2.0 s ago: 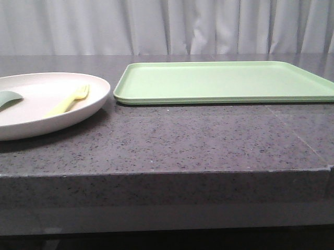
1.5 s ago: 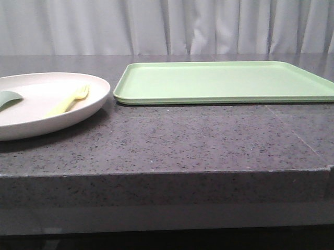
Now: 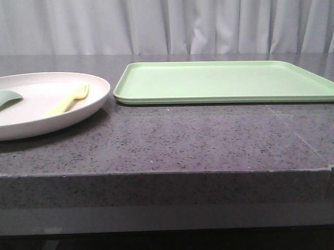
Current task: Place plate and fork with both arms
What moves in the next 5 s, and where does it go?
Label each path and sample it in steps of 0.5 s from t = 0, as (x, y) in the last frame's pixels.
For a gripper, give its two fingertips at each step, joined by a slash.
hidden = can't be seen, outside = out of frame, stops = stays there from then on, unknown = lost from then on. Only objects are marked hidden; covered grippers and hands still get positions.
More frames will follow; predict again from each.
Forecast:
pale pink plate: (32, 106) (32, 106) (32, 106) (32, 106) (32, 106) (32, 106) (31, 105) (25, 84) (79, 32) (213, 45) (232, 61)
yellow fork: (67, 102) (67, 102) (67, 102) (67, 102) (67, 102) (67, 102) (65, 102) (59, 91) (123, 32) (245, 45) (259, 62)
grey-green spoon: (2, 102) (2, 102) (2, 102) (2, 102) (2, 102) (2, 102) (2, 100) (1, 76) (53, 30) (179, 45) (201, 64)
robot's left gripper: outside outside outside outside outside outside outside outside (14, 23)/(16, 22) (150, 42)/(152, 41) (172, 63)/(173, 62)

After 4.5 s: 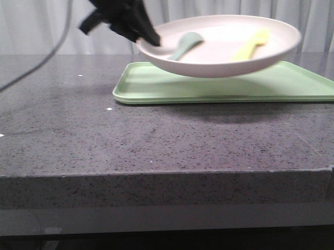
pale pink plate: (219, 46) (233, 62) (217, 65) (213, 72) stops
yellow fork: (250, 46) (259, 63) (241, 67) (237, 74) stops
grey-green spoon: (185, 46) (202, 65) (188, 66) (185, 72) stops
robot's left gripper: (155, 43)/(156, 42) (171, 63)/(172, 62) (159, 66)/(160, 65) (155, 71)/(156, 71) (147, 72)/(159, 66) (116, 21)/(119, 21) outside outside outside outside outside
robot's right gripper: outside outside outside outside outside outside outside outside outside outside (253, 11)/(290, 17)

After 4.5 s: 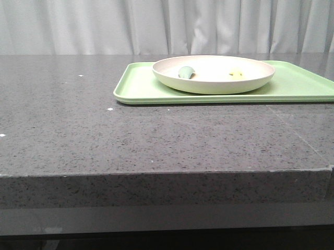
yellow fork: (237, 77) (237, 77) (237, 77) (242, 66) (251, 49) (260, 34) (285, 59) (298, 75) (298, 79) (297, 82) (297, 82)
robot's right gripper: outside (250, 15)/(287, 21) (225, 54)/(257, 57) (221, 72)/(247, 74) (230, 72)/(234, 73) (259, 33)/(264, 33) (299, 61)/(304, 61) (292, 74)/(305, 73) (310, 27)/(317, 27) outside outside

